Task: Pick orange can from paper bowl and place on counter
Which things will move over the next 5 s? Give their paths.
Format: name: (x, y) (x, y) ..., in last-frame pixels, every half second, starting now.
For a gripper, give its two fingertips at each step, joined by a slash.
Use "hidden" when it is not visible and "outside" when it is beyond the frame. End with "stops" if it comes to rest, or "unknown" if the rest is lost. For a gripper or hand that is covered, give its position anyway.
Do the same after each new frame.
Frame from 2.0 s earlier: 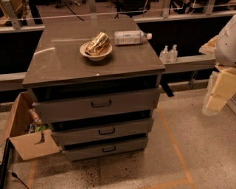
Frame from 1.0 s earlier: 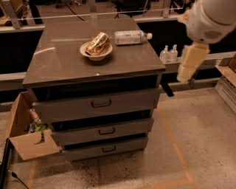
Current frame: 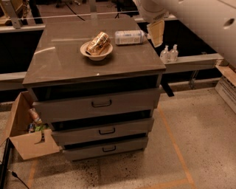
robot gripper with yellow fingers: (134, 1)/(157, 46) (130, 1)/(154, 44) (130, 1)/(154, 45) (122, 1)/(147, 46) (112, 4)/(138, 44) (102, 8)/(131, 43) (94, 10)/(125, 42) (88, 14)/(120, 43) (86, 19)/(118, 47) (84, 24)/(117, 51) (87, 30)/(112, 51)

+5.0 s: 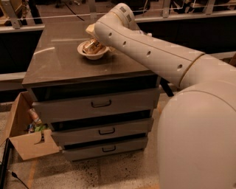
orange can: (95, 44) (92, 43) (91, 43) (92, 40) (98, 38) (100, 34) (100, 30) (98, 30) (99, 32) (98, 34) (98, 36)
white paper bowl: (93, 50) (90, 49) (89, 49) (89, 48) (96, 47) (98, 45) (98, 43) (97, 43) (98, 44) (98, 45) (99, 47)
robot gripper with yellow fingers: (87, 30)/(112, 51) (90, 35)/(106, 48) (89, 35)/(105, 47) (90, 32)/(105, 45) (95, 31)/(109, 44) (96, 27)/(110, 40) (97, 23)/(110, 39) (96, 22)/(108, 40) (97, 24)/(107, 42) (97, 26)/(106, 43) (96, 28)/(104, 45)

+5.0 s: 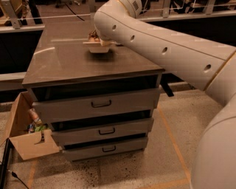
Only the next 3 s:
orange can: (98, 36) (103, 37) (106, 36) hidden hidden hidden (187, 160)
white paper bowl: (99, 47) (102, 45) (105, 44) (109, 41) (114, 43) (111, 43) (110, 44)
robot gripper with yellow fingers: (96, 28)/(104, 45) (100, 29)/(107, 45) (104, 28)/(110, 44) (110, 29)/(115, 44) (114, 30)/(120, 44) (116, 33)/(122, 47) (117, 35)/(122, 49)

